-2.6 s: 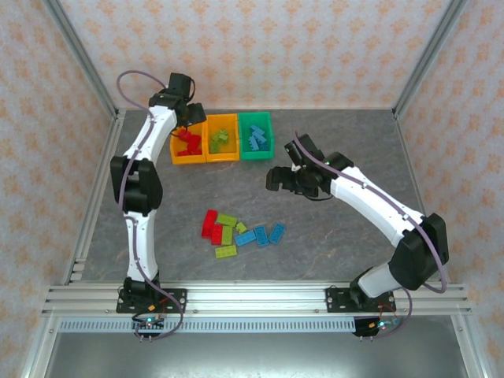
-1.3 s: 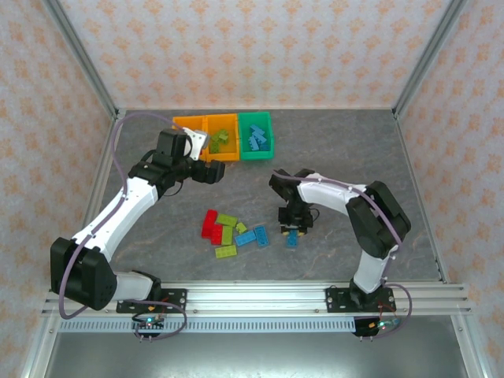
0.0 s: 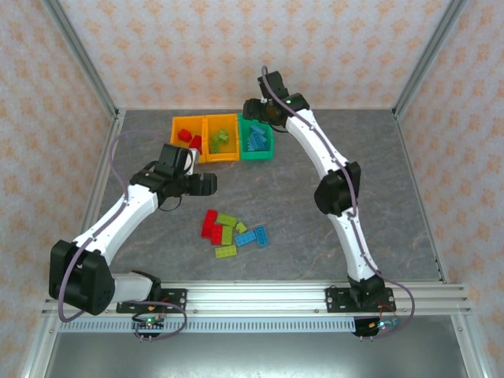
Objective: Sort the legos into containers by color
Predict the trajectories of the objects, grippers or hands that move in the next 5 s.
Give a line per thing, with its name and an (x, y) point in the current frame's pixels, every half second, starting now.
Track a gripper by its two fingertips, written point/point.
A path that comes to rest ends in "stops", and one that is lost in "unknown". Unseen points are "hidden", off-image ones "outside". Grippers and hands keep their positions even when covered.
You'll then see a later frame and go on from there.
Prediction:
long red lego brick: (209, 219) (209, 219) (208, 218) (203, 201) (195, 150) (196, 138) stops
long green lego brick: (227, 220) (227, 220) (227, 220) (227, 220) (227, 220) (227, 220) (227, 220) (227, 219) (224, 202) (220, 174) (216, 146)
robot's left gripper: (188, 183)/(213, 183) (201, 210)/(219, 211) (203, 215)/(217, 215) (201, 205)/(208, 204) (181, 129)/(188, 128) (180, 121)/(197, 118) (150, 121)/(176, 116) (148, 141)/(175, 137) (148, 152)/(176, 150) (162, 166)/(188, 167) (180, 166)/(205, 169)
robot's right gripper: (247, 113)/(265, 116) (281, 178)/(304, 183) (286, 190)/(309, 195) (286, 189)/(309, 194) (283, 181)/(306, 187) (274, 190)/(299, 191) (231, 216)/(250, 203) (225, 224)/(238, 212) (227, 218)/(234, 212) (239, 183)/(242, 182) (221, 119)/(224, 119)

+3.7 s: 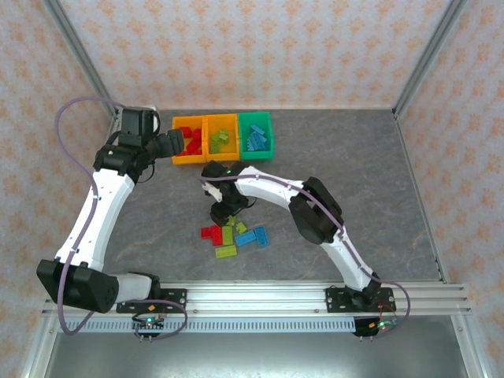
long green lego brick: (227, 218) (223, 191) (218, 163) (215, 141) stops
small green lego brick: (241, 228) (241, 228) (241, 228) (241, 228) (241, 228) (240, 228) (239, 228) (236, 224) (233, 221) hidden (230, 134)
robot's left gripper: (148, 142)/(175, 138) (149, 158)/(177, 157) (171, 167)/(197, 168) (186, 165)/(210, 170) (210, 172)/(232, 183) (226, 213)/(243, 222) (231, 223)/(245, 231) (232, 222)/(240, 226) (225, 177)/(233, 178) (215, 122)/(223, 121) (207, 123)/(221, 121)
robot's right gripper: (222, 223)/(234, 213) (232, 214)/(235, 211) (239, 142)/(242, 142) (219, 132)/(227, 133) (231, 127)/(246, 130) (288, 188)/(307, 192) (293, 190)/(313, 195) (292, 192)/(312, 197) (290, 192)/(309, 198) (287, 191)/(307, 197) (266, 215)/(286, 212)

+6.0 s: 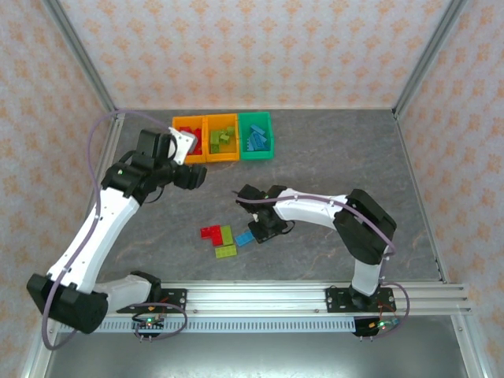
blue lego brick: (245, 238) (246, 238) (246, 238) (245, 238) (244, 238) hidden hidden (257, 140) (259, 144) stops
robot's left gripper: (179, 162)/(202, 171) (197, 190)/(214, 206) (207, 198)/(227, 209) (222, 215)/(240, 230) (240, 226)/(252, 240) (244, 232)/(248, 238) (253, 150)/(260, 153) (248, 120)/(258, 121) (235, 117)/(253, 121) (158, 135)/(188, 137) (155, 147)/(186, 148)
robot's right gripper: (262, 238)/(269, 234) (264, 177)/(271, 177) (248, 127)/(262, 128) (266, 131)/(285, 132) (302, 166)/(327, 170) (303, 173)/(328, 177) (286, 186)/(305, 192) (288, 179)/(308, 186) (270, 187)/(292, 189) (228, 238)/(248, 222) (225, 243)/(243, 229)

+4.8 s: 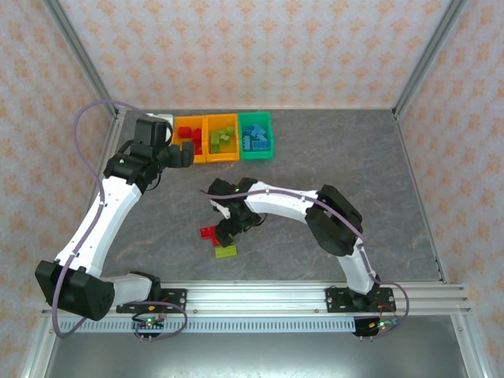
long green lego brick: (227, 235) (234, 232) (258, 218) (255, 220) (257, 219) hidden (223, 139) (225, 146) stops
robot's left gripper: (155, 147)/(186, 148) (154, 151)/(185, 153) (159, 158)/(190, 161) (160, 162)/(191, 168) (161, 166)/(191, 173) (161, 173)/(192, 180) (162, 177)/(192, 180) (170, 198)/(196, 195) (190, 233)/(207, 229) (198, 232)/(211, 229) (194, 232)/(205, 229)
robot's right gripper: (227, 242)/(246, 227) (228, 234)/(245, 225) (245, 218)/(267, 210) (243, 222)/(268, 214) (250, 224)/(266, 217) (237, 153)/(253, 153) (215, 127)/(232, 129) (220, 111)/(242, 117) (266, 176)/(291, 180) (269, 179)/(295, 182) (273, 179)/(299, 182)

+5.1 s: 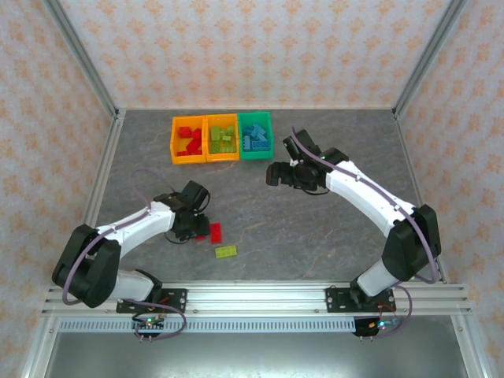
small red lego brick: (200, 235) (195, 192) (191, 150) hidden hidden (187, 143) stops
long red lego brick: (216, 233) (216, 233) (216, 233) (216, 233) (216, 233) (216, 233) (213, 225) (202, 183) (191, 140) stops
robot's left gripper: (193, 234)/(205, 232) (192, 225)/(198, 223) (182, 127)/(187, 124) (181, 133)/(191, 127) (199, 194)/(212, 192) (210, 232)/(227, 231) (212, 233)/(220, 233) (189, 152)/(196, 150) (181, 136)/(192, 133) (180, 147)/(194, 146) (207, 215)/(217, 229)
robot's right gripper: (272, 179)/(299, 182) (257, 195)/(281, 195) (250, 196)/(274, 195) (253, 193)/(277, 192) (266, 201)/(292, 200) (268, 202)/(294, 203) (258, 223)/(281, 215) (259, 214)/(281, 201) (259, 207)/(284, 196) (263, 203)/(290, 194) (271, 204)/(297, 194)

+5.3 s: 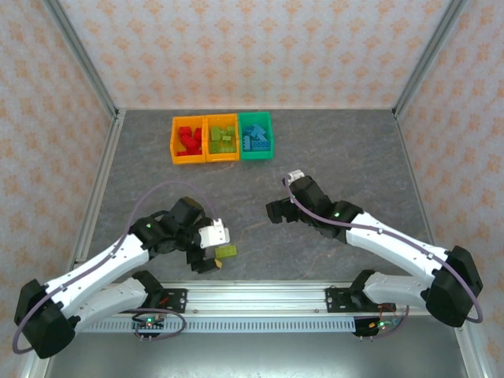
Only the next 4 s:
long green lego brick: (226, 251) (226, 251) (227, 241) (226, 186) (224, 139) (226, 147) stops
robot's left gripper: (216, 235)/(220, 263) (226, 243)/(225, 268) (230, 246)/(230, 253) (226, 164)/(231, 169) (217, 124)/(226, 126) (205, 129)/(222, 131) (155, 176)/(185, 175) (149, 187)/(177, 183) (155, 176)/(182, 175)
robot's right gripper: (272, 205)/(299, 196) (276, 207)/(303, 198) (277, 208)/(304, 199) (264, 222)/(287, 206) (262, 215)/(285, 199) (294, 187)/(324, 182) (351, 173)/(378, 183) (340, 179)/(367, 185) (341, 172)/(367, 179)

